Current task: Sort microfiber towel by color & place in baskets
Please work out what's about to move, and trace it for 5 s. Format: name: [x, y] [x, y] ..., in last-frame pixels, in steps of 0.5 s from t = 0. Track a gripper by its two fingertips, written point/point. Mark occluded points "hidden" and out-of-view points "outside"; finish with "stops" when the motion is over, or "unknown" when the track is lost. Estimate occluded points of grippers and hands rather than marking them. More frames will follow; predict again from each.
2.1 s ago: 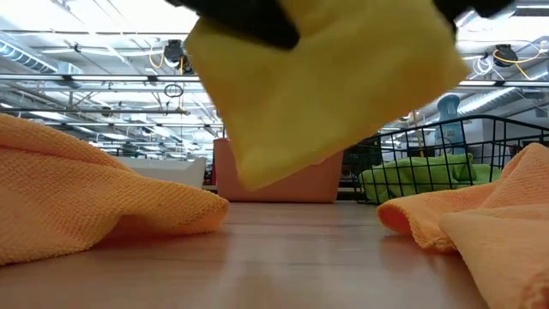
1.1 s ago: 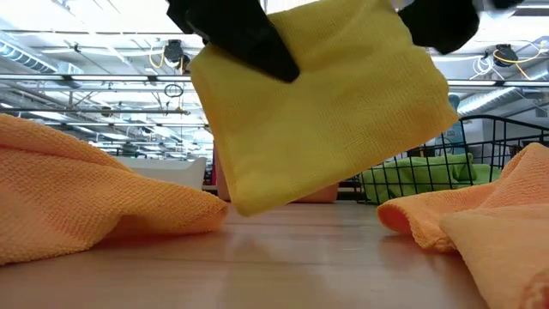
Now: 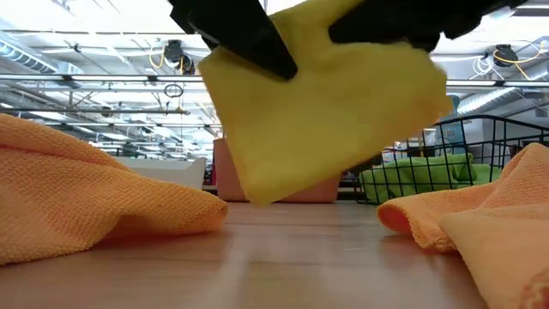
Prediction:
yellow microfiber towel: [319, 96] [312, 85] [305, 74] [279, 114] [285, 152] [288, 164] [289, 168] [290, 173] stops
salmon plastic basket: [278, 173] [278, 173] [278, 173] [278, 173] [282, 173] [286, 173] stops
robot's left gripper: [292, 76]/[295, 71] [231, 36]/[249, 45] [242, 75]/[257, 88] [263, 48]/[273, 55] [243, 29]/[249, 31] [243, 29]/[249, 31] [243, 29]/[249, 31] [242, 30]/[248, 32] [243, 35]/[247, 33] [164, 71]/[127, 17] [62, 118]/outside
robot's right gripper: [333, 37]/[332, 40] [342, 27]/[342, 27] [318, 46]/[318, 46] [278, 93]/[278, 93] [290, 144]/[291, 145] [290, 147]/[296, 152] [297, 143]/[308, 148] [314, 99]/[324, 106] [379, 32]/[367, 55] [470, 1]/[428, 39] outside/[431, 32]

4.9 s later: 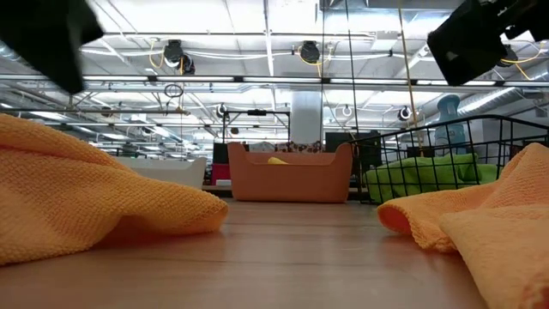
orange microfiber towel: [69, 193] [100, 170] [131, 146] [171, 84] [201, 49] [222, 54] [230, 92] [230, 94] [235, 76] [209, 65] [174, 56]
robot's left gripper: [76, 90]/outside [30, 220]/outside [123, 158]/[116, 159] [237, 19]/[235, 19] outside outside outside outside outside outside [188, 21]/[188, 22]
robot's right gripper: outside/[436, 37] outside outside/[355, 43] outside/[253, 33] outside/[245, 32] outside/[222, 3] [246, 27]/[246, 28] outside outside [315, 59]/[301, 66] [473, 116]/[421, 116]

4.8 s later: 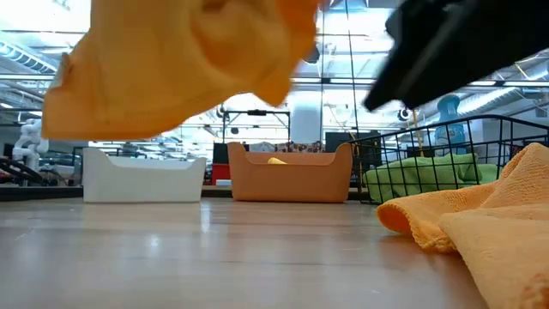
orange microfiber towel: [178, 58] [167, 53] [176, 31] [174, 12] [167, 9] [167, 9] [167, 9] [180, 14] [195, 22] [202, 39] [205, 51]
robot's left gripper: outside [160, 51]/[160, 52] outside outside outside outside outside outside outside outside outside
robot's right gripper: [407, 100]/[371, 105] [538, 103]/[462, 104] outside outside outside outside outside outside outside outside outside

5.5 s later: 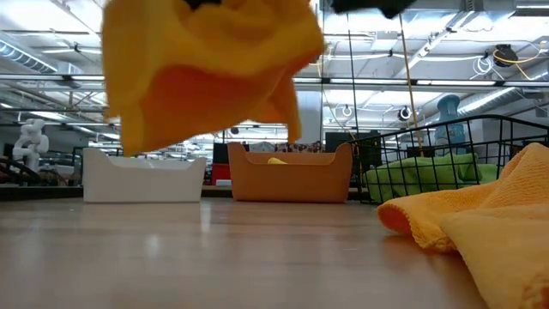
orange microfiber towel: [208, 64] [191, 55] [172, 81] [156, 137] [151, 157] [149, 164] [147, 161] [148, 162] [149, 164] [150, 167] [150, 169]
robot's left gripper: [227, 19]/[224, 18] [201, 15]/[199, 15] [185, 72]/[185, 71] [161, 132]/[161, 132] [154, 166]/[155, 166] [149, 166]/[152, 170] [142, 150]/[147, 158] [140, 141]/[147, 149] [157, 120]/[164, 123] [152, 140]/[151, 143] [149, 154]/[150, 157]
robot's right gripper: outside/[340, 3] outside/[445, 35] outside/[441, 11] [467, 13]/[431, 16] [418, 32]/[402, 25] [396, 49]/[385, 40] [395, 53]/[383, 44] [384, 60]/[375, 50] [384, 60]/[375, 51] stops

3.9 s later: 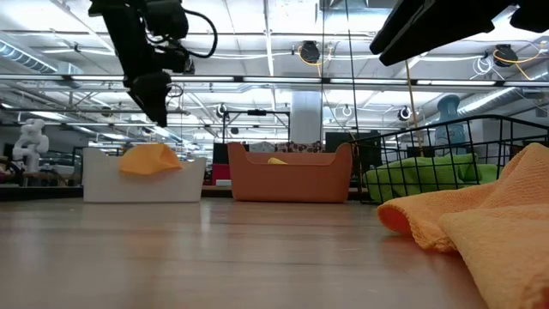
orange microfiber towel: [149, 164] [150, 166] [150, 169] [150, 171] stops
orange microfiber towel: [506, 223] [506, 223] [506, 223] [506, 223] [506, 223] [506, 223] [506, 223] [505, 224] [504, 225] [498, 225] [469, 203]
robot's left gripper: [155, 120]/[164, 126] [156, 131]/[156, 131] [151, 150]/[152, 154] [139, 163]/[140, 165] [167, 142]/[168, 143] [152, 185]/[153, 187] [160, 135]/[162, 136] [204, 75]/[205, 70] [227, 68]/[226, 63] [244, 68]/[245, 61] [273, 46]/[275, 36]
robot's right gripper: [384, 60]/[375, 51] [384, 60]/[375, 51] [386, 63]/[377, 53] [384, 65]/[375, 55] [377, 68]/[370, 58] [385, 79]/[376, 69] [406, 93]/[392, 83] outside/[537, 84] outside/[530, 141] outside/[532, 216] [483, 148]/[482, 148]

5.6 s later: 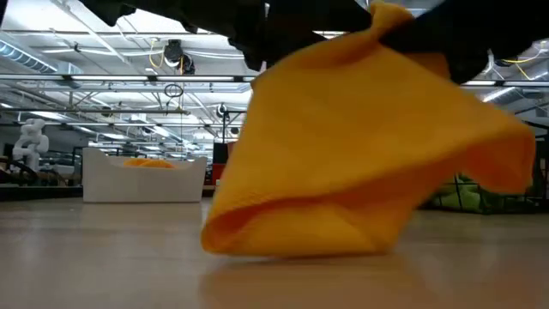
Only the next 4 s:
orange microfiber towel: [360, 146] [337, 123] [317, 106] [308, 113] [298, 120] [286, 114] [329, 111] [405, 114] [409, 109]
robot's left gripper: [345, 50]/[370, 20] [357, 56]/[371, 41] [327, 56]/[327, 54] [328, 60]/[328, 57] [328, 61]/[328, 58] [328, 55]/[330, 44] [294, 38]/[296, 26] [281, 14]/outside [283, 114]/[301, 100]
robot's right gripper: [384, 48]/[384, 48] [368, 12]/[368, 12] outside/[460, 6] outside [349, 58]/[342, 60] [356, 71]/[350, 76] [389, 46]/[388, 46] [411, 31]/[411, 32] [413, 29]/[413, 29]

